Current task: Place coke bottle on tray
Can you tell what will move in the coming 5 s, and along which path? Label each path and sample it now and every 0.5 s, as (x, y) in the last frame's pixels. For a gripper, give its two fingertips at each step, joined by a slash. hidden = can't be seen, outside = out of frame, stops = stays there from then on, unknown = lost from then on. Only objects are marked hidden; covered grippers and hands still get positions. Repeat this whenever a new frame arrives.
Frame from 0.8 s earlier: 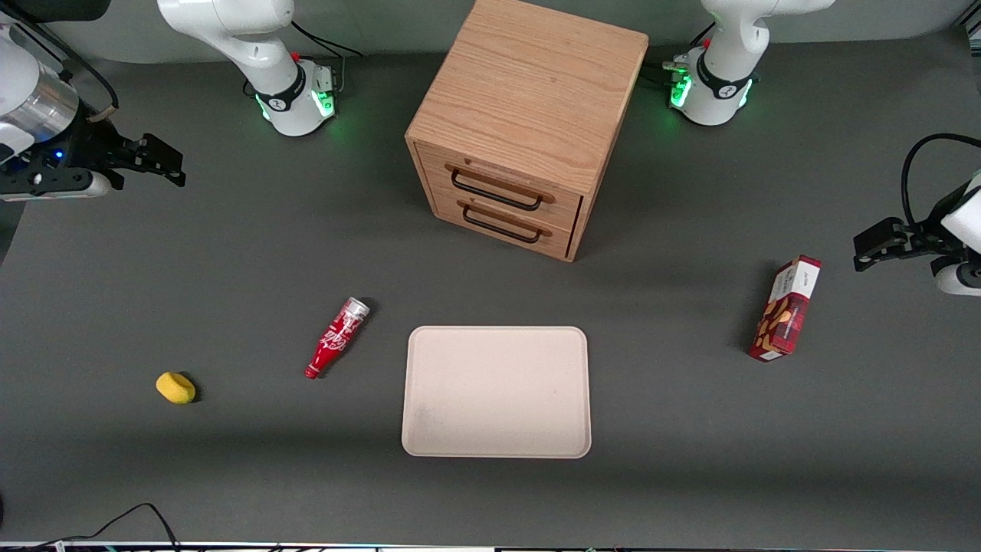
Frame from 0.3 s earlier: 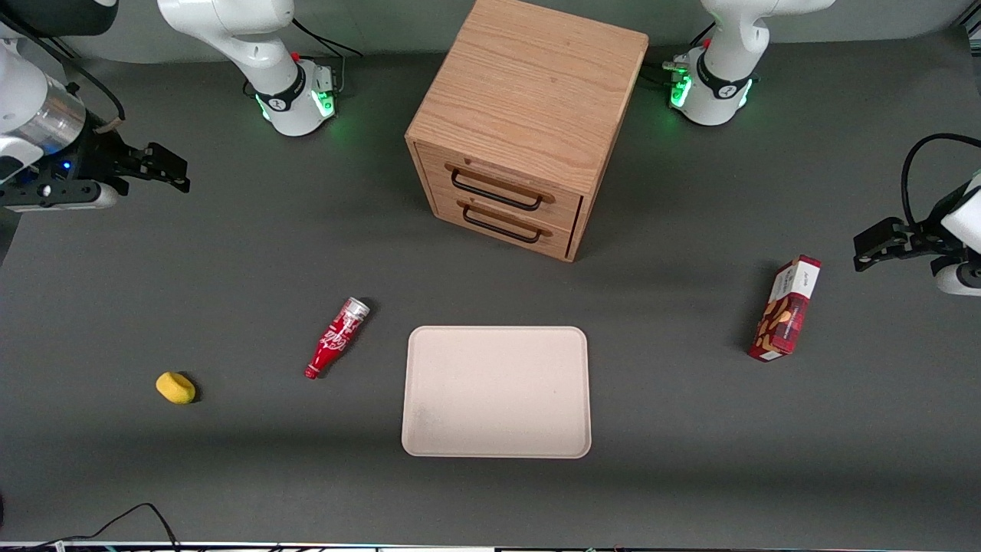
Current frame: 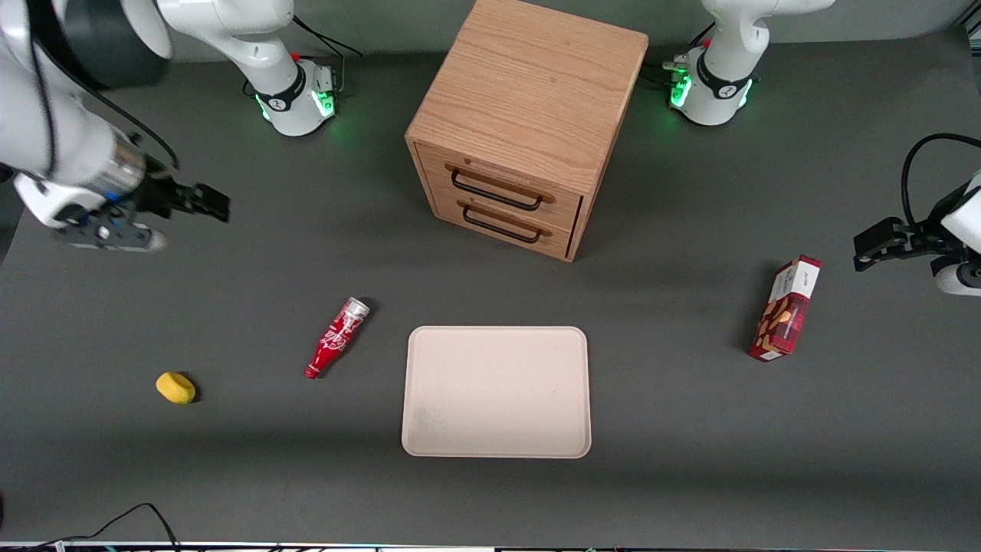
red coke bottle: (339, 336) (339, 336) (339, 336) (339, 336) (340, 337) (341, 338) (342, 339) (309, 321) (275, 303) (243, 286) (321, 312)
gripper: (171, 213)/(224, 216) (284, 293)/(328, 305) (320, 324)/(355, 346) (328, 324)/(360, 347) (331, 324)/(361, 346) (336, 329)/(355, 343) (337, 330)/(355, 343) (325, 332)/(343, 346) (272, 292)/(296, 306) (240, 272)/(268, 286) (309, 299)/(338, 309)

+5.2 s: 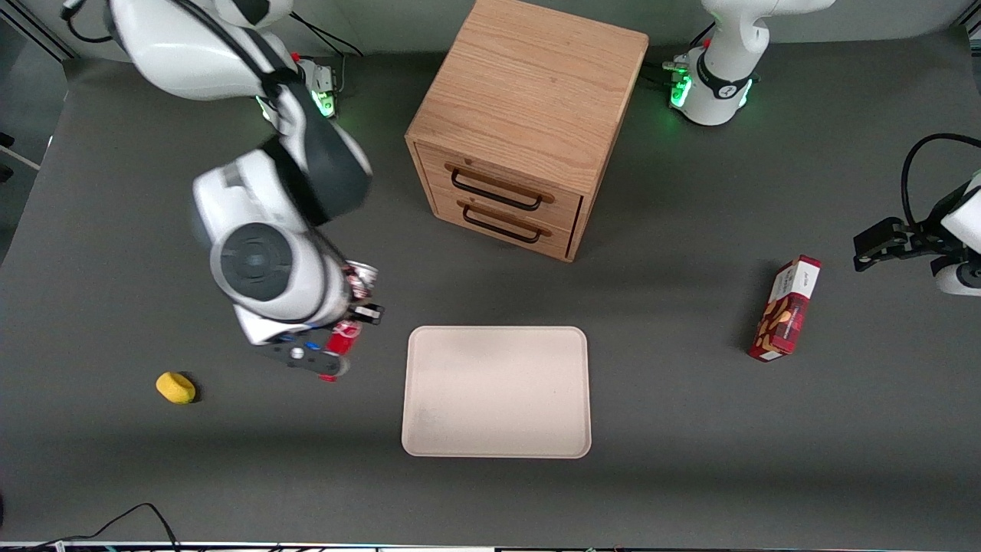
red coke bottle: (348, 319) (415, 359) (423, 372) (428, 385) (427, 393) stops
gripper: (337, 306)/(366, 316) (403, 348)/(430, 353) (414, 367)/(439, 366) (421, 377)/(446, 376) (411, 387)/(435, 387) (412, 390)/(436, 390) (403, 390)/(442, 390) (401, 390)/(443, 391) (401, 391)/(443, 391) (402, 393)/(444, 393) (384, 375)/(428, 376)

